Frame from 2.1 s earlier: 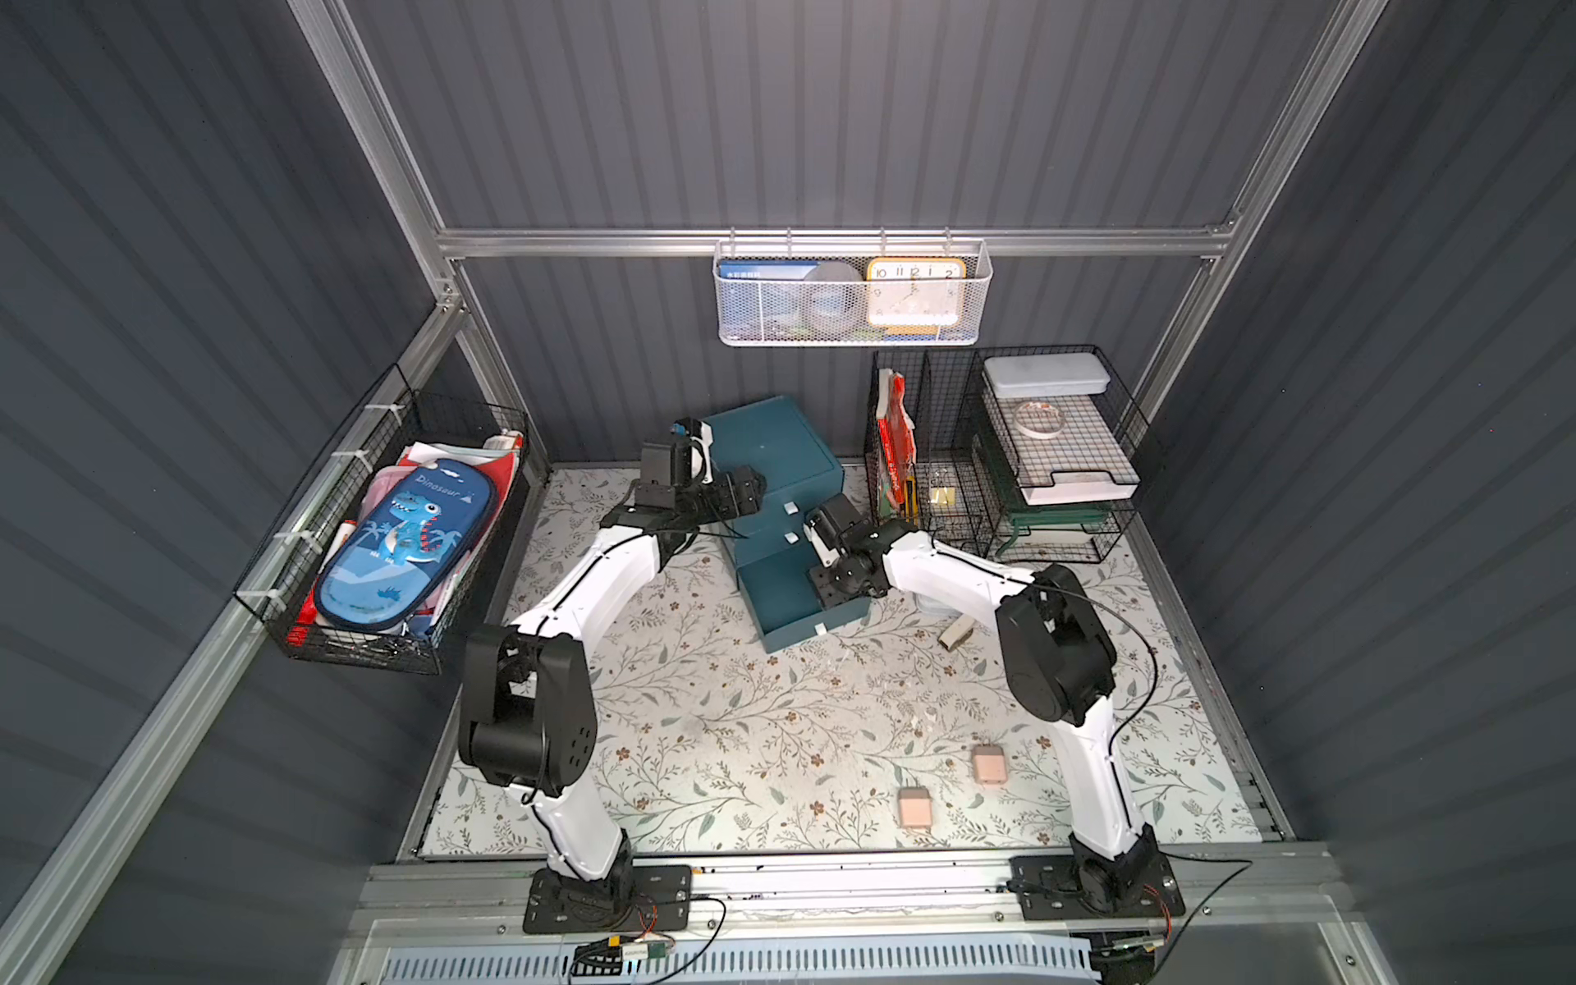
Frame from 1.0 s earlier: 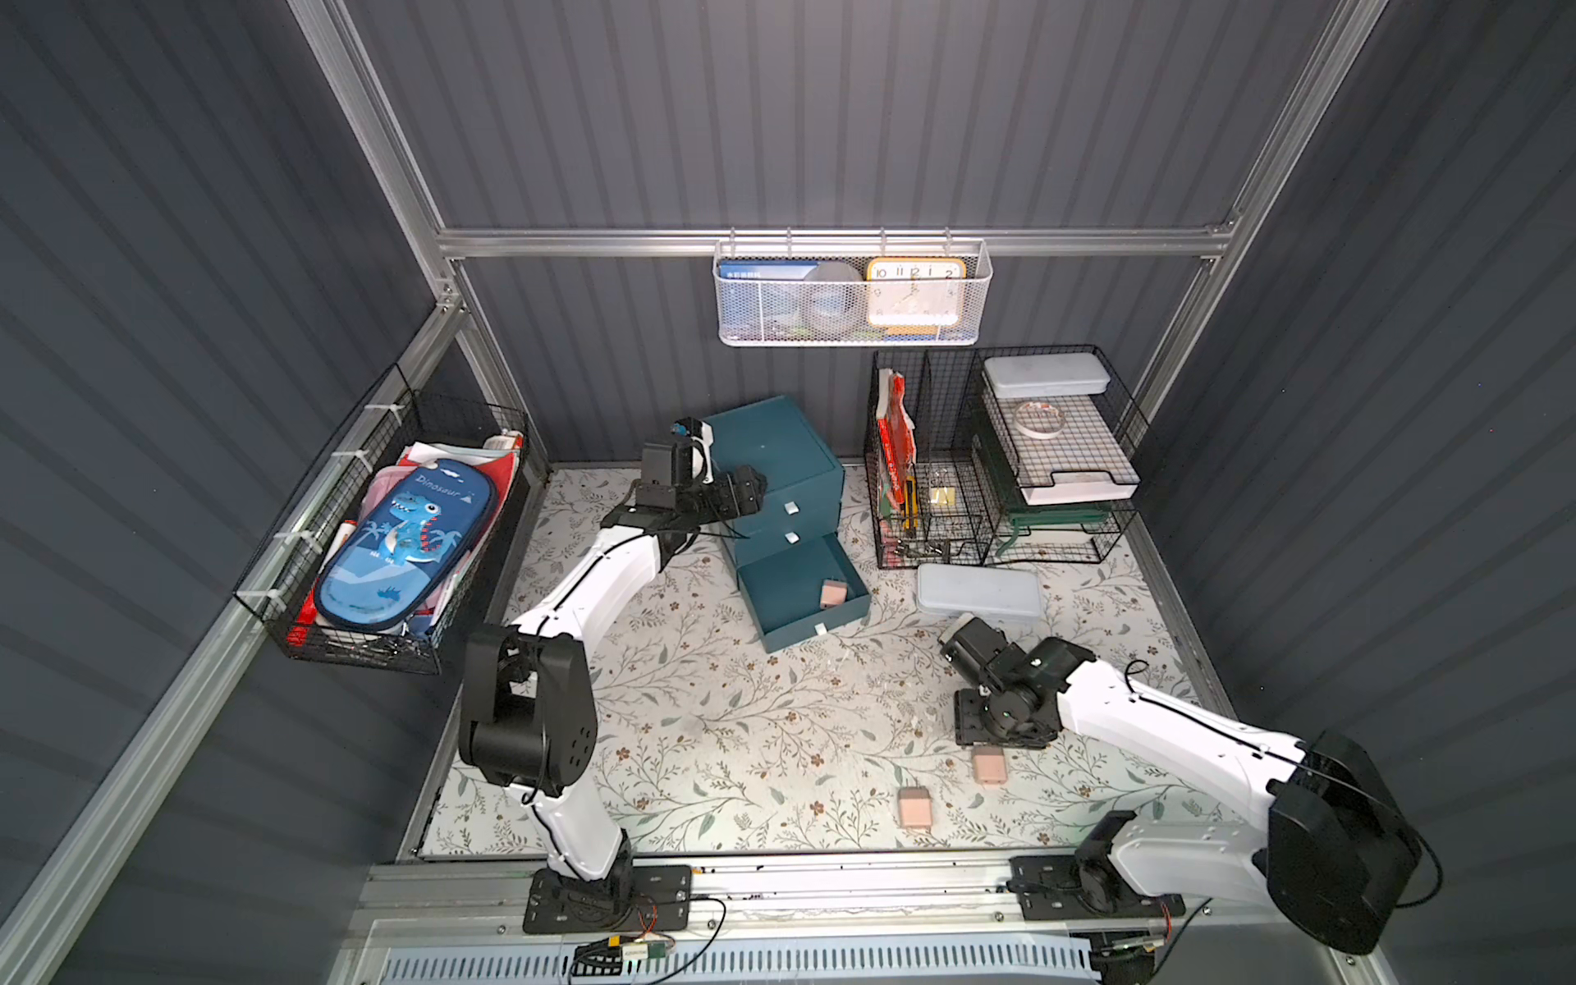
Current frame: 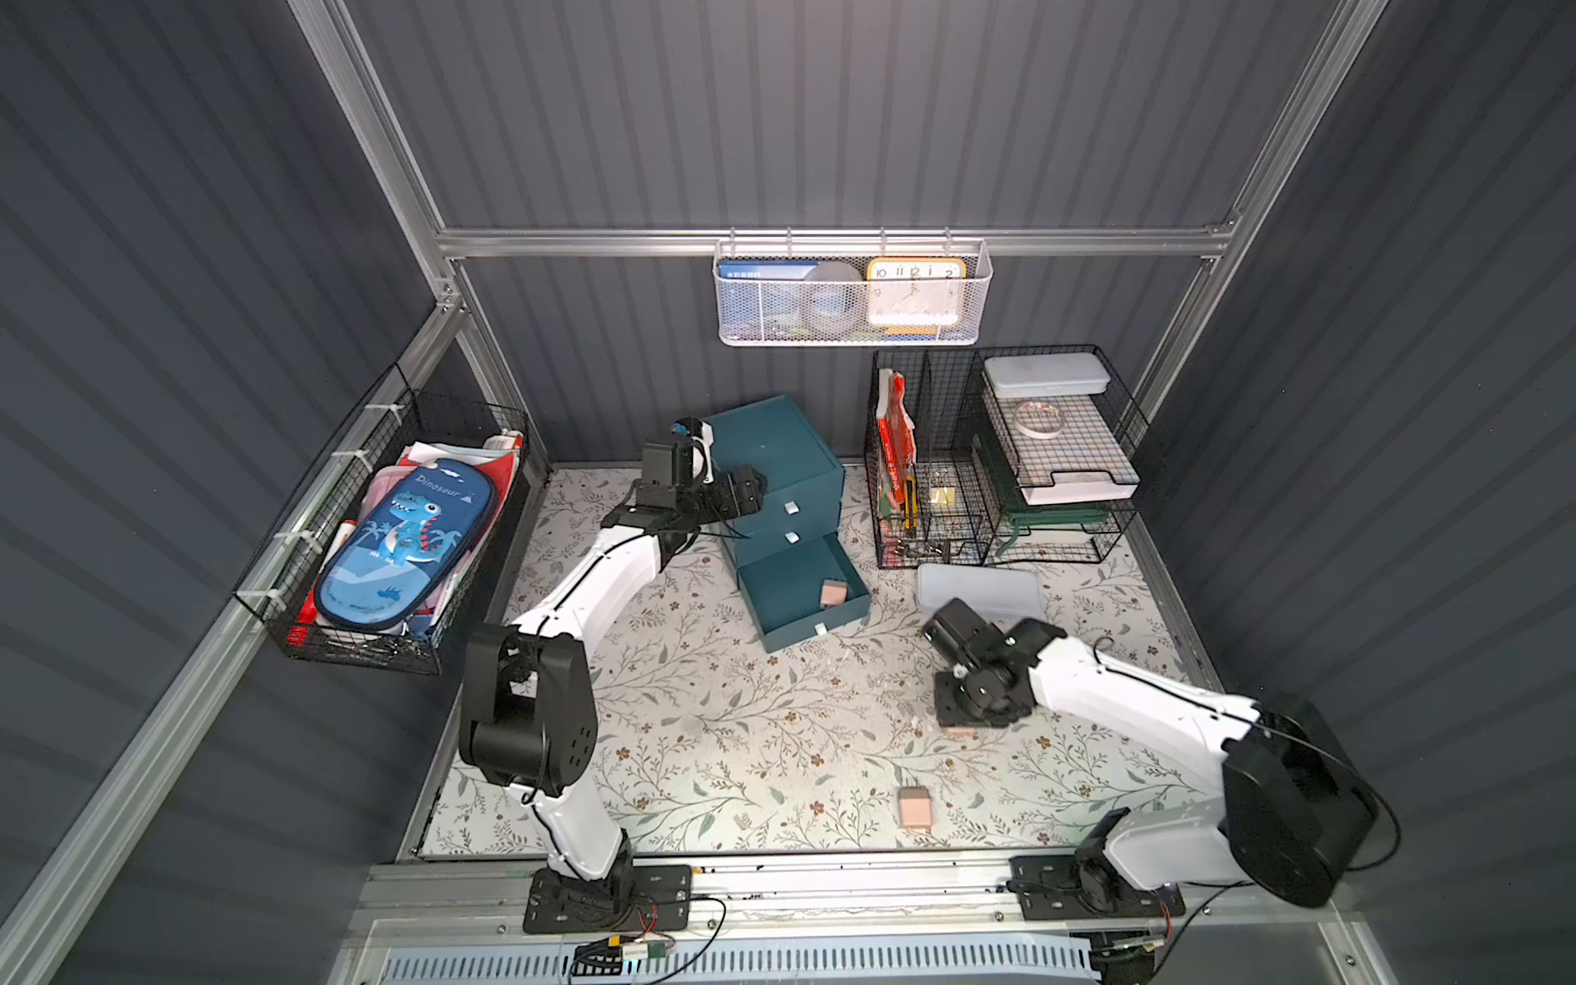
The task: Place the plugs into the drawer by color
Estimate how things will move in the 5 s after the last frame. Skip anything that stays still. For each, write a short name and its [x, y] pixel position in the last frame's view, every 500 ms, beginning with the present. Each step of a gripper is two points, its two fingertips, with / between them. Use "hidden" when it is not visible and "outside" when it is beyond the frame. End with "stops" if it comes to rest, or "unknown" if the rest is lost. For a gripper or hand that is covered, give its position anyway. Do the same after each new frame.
pink plug: [960, 717] hidden hidden [803, 603] [803, 603] [803, 603] [803, 603] hidden [803, 603] hidden hidden
right gripper: [943, 719]/[978, 719] [830, 589]/[854, 582] [805, 603]/[830, 596] [820, 616]/[847, 608] [884, 754]/[917, 751] [893, 810]/[933, 807] [891, 815]/[929, 811] [815, 673]/[846, 668] [767, 610]/[794, 602] [761, 621]/[788, 611] [768, 628]/[797, 616]

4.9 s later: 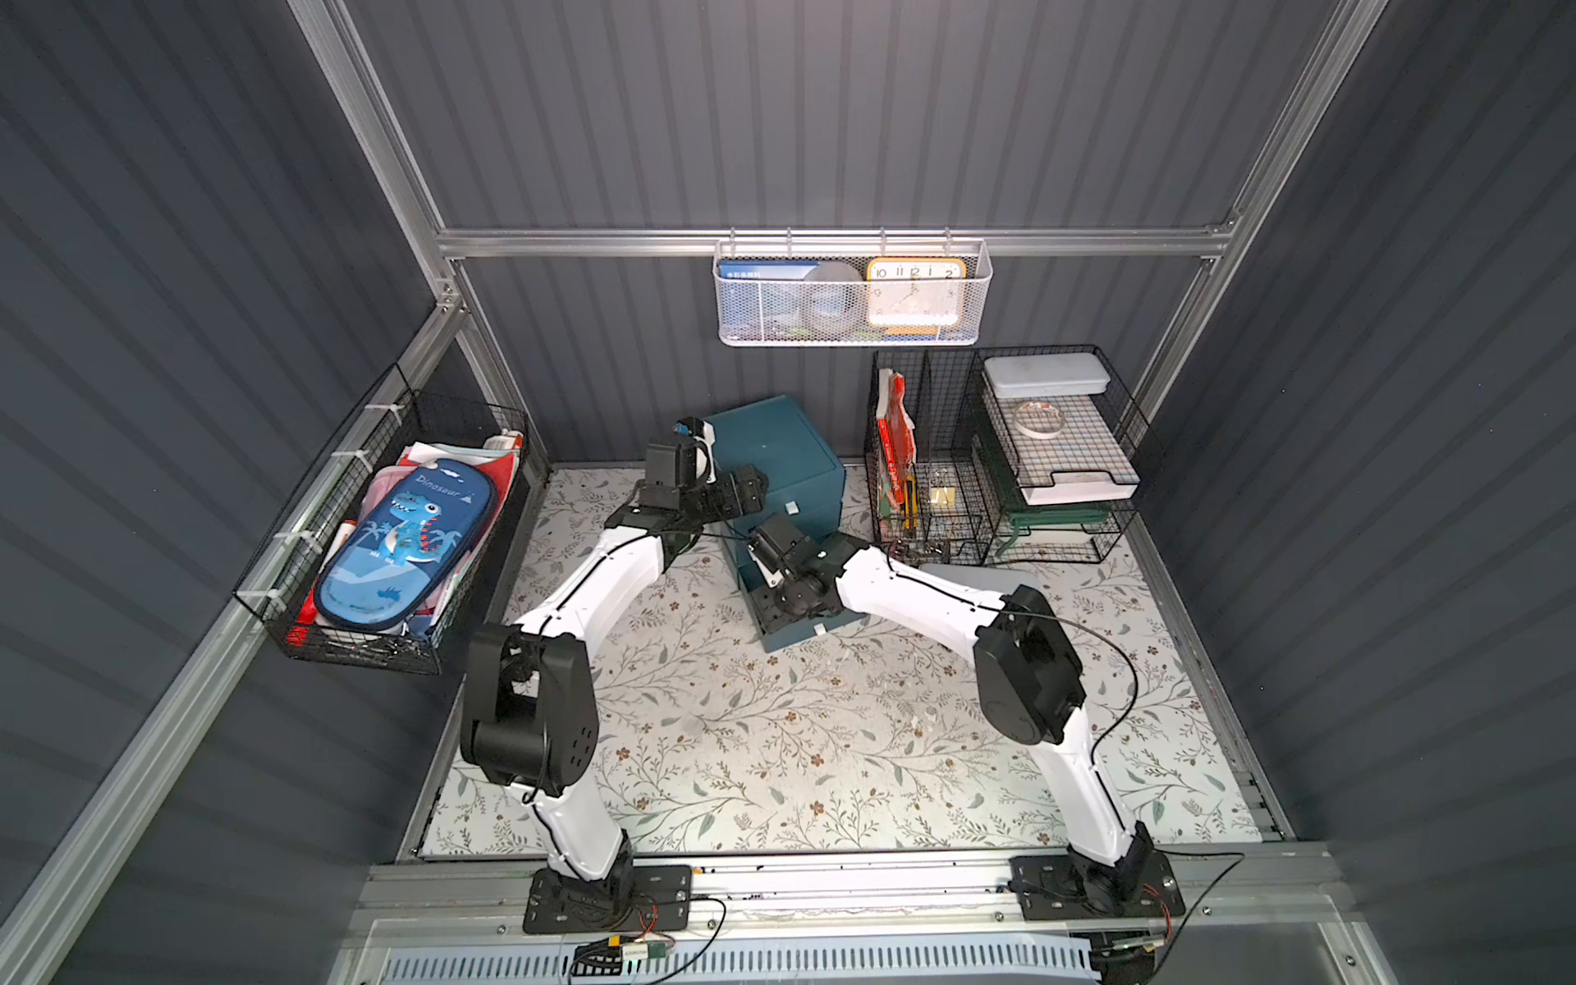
teal drawer: [803, 593] [803, 593] [803, 589] [792, 565] [789, 558] [788, 554] [787, 555] [778, 564] stops
left gripper: [763, 502]/[761, 478] [757, 500]/[754, 476] [752, 500]/[749, 473] [749, 500]/[746, 473] [747, 500]/[744, 472] [746, 499]/[741, 470] [749, 487]/[744, 460] [755, 484]/[750, 459] [751, 492]/[748, 466] [680, 595]/[699, 588] [661, 572]/[683, 567]
right gripper: [759, 621]/[791, 611] [828, 673]/[836, 650] [820, 660]/[827, 638] [794, 608]/[801, 586] [815, 552]/[814, 527] [841, 499]/[832, 470] [830, 482]/[822, 462] [823, 502]/[818, 485] [831, 514]/[827, 497] [957, 628]/[975, 621] [1016, 594]/[1031, 578]

